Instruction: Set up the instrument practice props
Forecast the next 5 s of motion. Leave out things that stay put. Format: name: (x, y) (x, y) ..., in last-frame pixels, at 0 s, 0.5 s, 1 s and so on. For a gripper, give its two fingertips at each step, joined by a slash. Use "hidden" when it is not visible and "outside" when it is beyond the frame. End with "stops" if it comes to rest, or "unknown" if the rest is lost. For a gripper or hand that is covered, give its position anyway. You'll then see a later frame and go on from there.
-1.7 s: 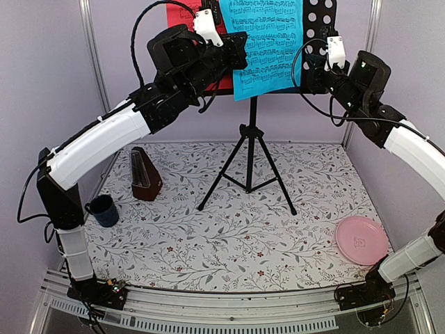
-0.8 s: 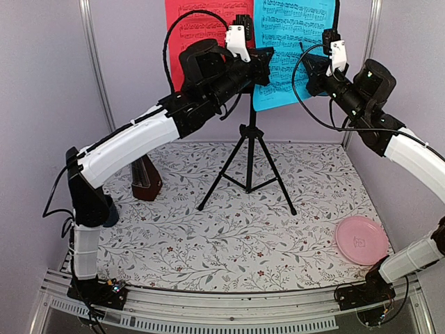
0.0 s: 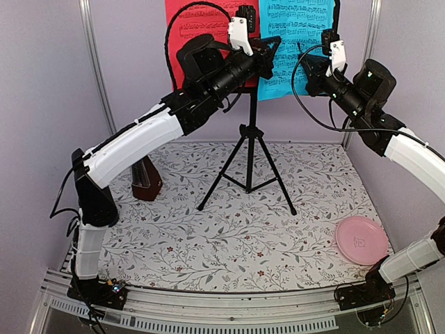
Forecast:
red sheet music: (212, 38) (212, 38) (212, 38) (211, 39) (208, 39) (208, 39) (205, 41) stops
robot's left gripper: (277, 39)/(277, 39) (282, 38)/(282, 38) (280, 39)/(285, 41) (267, 51)/(281, 57) (268, 43)/(268, 44) (265, 44)/(275, 47) (244, 40)/(266, 46) (212, 61)/(236, 68) (136, 53)/(154, 50) (153, 58)/(165, 57) (161, 38)/(164, 37)
robot's right gripper: (299, 56)/(300, 56) (298, 56)/(299, 56) (295, 57)/(298, 57) (293, 58)/(301, 55) (311, 57)/(322, 54) (312, 60)/(324, 58) (306, 63)/(323, 58) (304, 53)/(320, 48) (287, 42)/(301, 39) (284, 40)/(298, 36) (284, 36)/(296, 33)

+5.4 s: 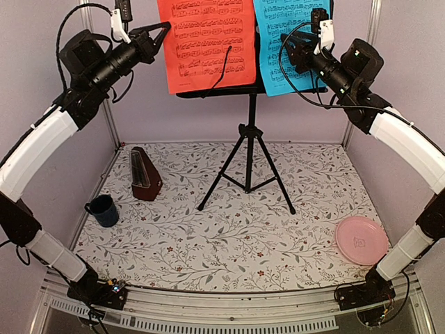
blue sheet music: (292, 39) (295, 40) (297, 40) (298, 40) stops
robot's left gripper: (168, 26)/(168, 26) (172, 28)/(172, 28) (169, 33)/(178, 33) (149, 40)/(166, 40) (152, 46)/(168, 46) (152, 47)/(169, 47) (153, 48)/(169, 49) (152, 51)/(170, 51) (130, 92)/(154, 89) (122, 138)/(144, 131) (128, 157)/(151, 157)
robot's right gripper: (283, 36)/(294, 33) (285, 38)/(296, 35) (306, 37)/(322, 35) (336, 63)/(350, 66) (339, 75)/(346, 78) (333, 76)/(335, 77) (332, 82)/(332, 82) (330, 80)/(334, 83) (336, 87)/(345, 91) (317, 134)/(326, 138) (303, 144)/(312, 146)

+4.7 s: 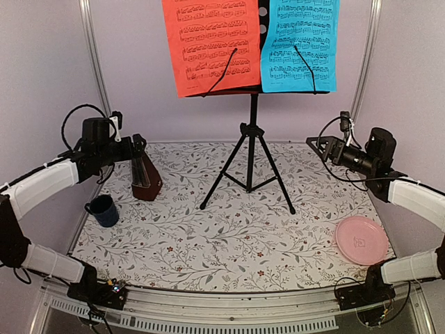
brown wooden metronome: (145, 177) (145, 177) (151, 182) (169, 195) (200, 213) (222, 219) (230, 216) stops
robot's left gripper: (121, 147)/(145, 143) (132, 160)/(151, 161) (139, 163)/(150, 164) (154, 170)/(166, 174) (187, 190)/(197, 197) (215, 190)/(227, 197) (221, 181)/(241, 194) (195, 193)/(202, 196) (203, 213)/(207, 214) (210, 218)/(212, 219) (219, 232)/(221, 234)
robot's right gripper: (307, 140)/(317, 143) (302, 144)/(312, 146) (301, 144)/(310, 146) (297, 148)/(305, 150) (293, 151)/(302, 152) (286, 159)/(295, 159) (278, 169)/(288, 167) (261, 204)/(268, 202) (253, 221)/(254, 221) (246, 213)/(247, 213) (244, 203)/(247, 203)

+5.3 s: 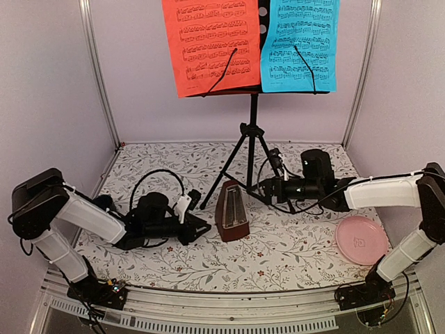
robot's left gripper: (206, 223)/(210, 227) (200, 219)/(207, 226) (201, 223)/(214, 241) (212, 224)/(222, 243) (216, 225)/(225, 240) (214, 225)/(225, 241) (213, 225)/(223, 240) (217, 223)/(229, 240) (218, 224)/(229, 238) (218, 225)/(228, 238) (213, 225)/(226, 242)
robot's right gripper: (248, 192)/(262, 188) (235, 191)/(251, 187) (222, 191)/(240, 186) (222, 192)/(240, 188) (222, 192)/(238, 187) (223, 191)/(238, 187) (223, 191)/(237, 187) (223, 191)/(237, 187) (223, 190)/(238, 186) (223, 190)/(238, 186) (225, 194)/(243, 188)

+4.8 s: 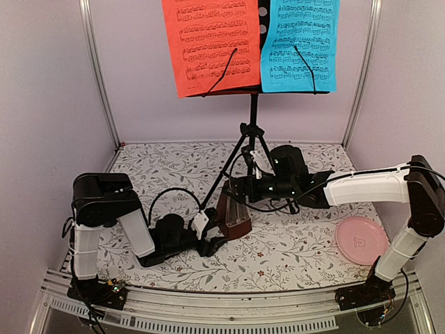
brown wooden metronome: (233, 212) (233, 212) (233, 212) (227, 212) (218, 214) (215, 213) (215, 214) (213, 216) (213, 209) (202, 193) (204, 180)
robot's left gripper: (218, 224)/(229, 239) (209, 218)/(221, 235) (205, 215)/(214, 225) (195, 203)/(204, 208) (190, 198)/(204, 208) (201, 194)/(222, 206) (208, 192)/(229, 200) (208, 195)/(225, 204) (212, 187)/(229, 198) (192, 170)/(208, 190) (196, 162)/(212, 189)
robot's right gripper: (223, 190)/(238, 186) (246, 192)/(261, 186) (255, 206)/(260, 203) (246, 214)/(249, 212) (229, 236)/(232, 233) (232, 235)/(236, 231) (241, 222)/(249, 215) (239, 228)/(247, 221) (243, 229)/(250, 219) (240, 219)/(246, 208) (231, 209)/(234, 197)

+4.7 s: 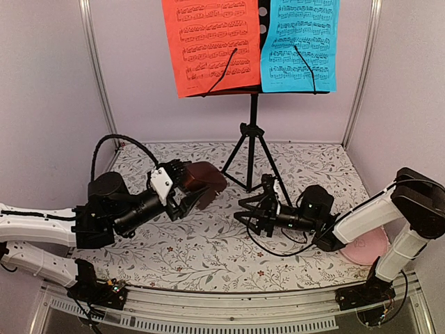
brown wooden metronome: (200, 183) (206, 178) (209, 176) (210, 177) (209, 180) (209, 188) (208, 194) (209, 184) (222, 191) (230, 207) (233, 217)
robot's left gripper: (192, 164)/(208, 187) (197, 162)/(214, 190) (202, 167)/(218, 195) (202, 166)/(219, 195) (199, 170)/(216, 199) (200, 183)/(216, 211) (199, 193)/(215, 220) (200, 182)/(217, 209) (218, 161)/(234, 180) (233, 193)/(246, 207) (235, 195)/(247, 208)
robot's right gripper: (235, 215)/(239, 203) (229, 208)/(232, 196) (230, 199)/(231, 191) (231, 193)/(231, 192) (234, 190)/(234, 190) (233, 194)/(233, 194) (232, 199)/(232, 199) (244, 184)/(241, 183) (253, 198)/(258, 193) (251, 201)/(264, 193) (250, 188)/(264, 181)

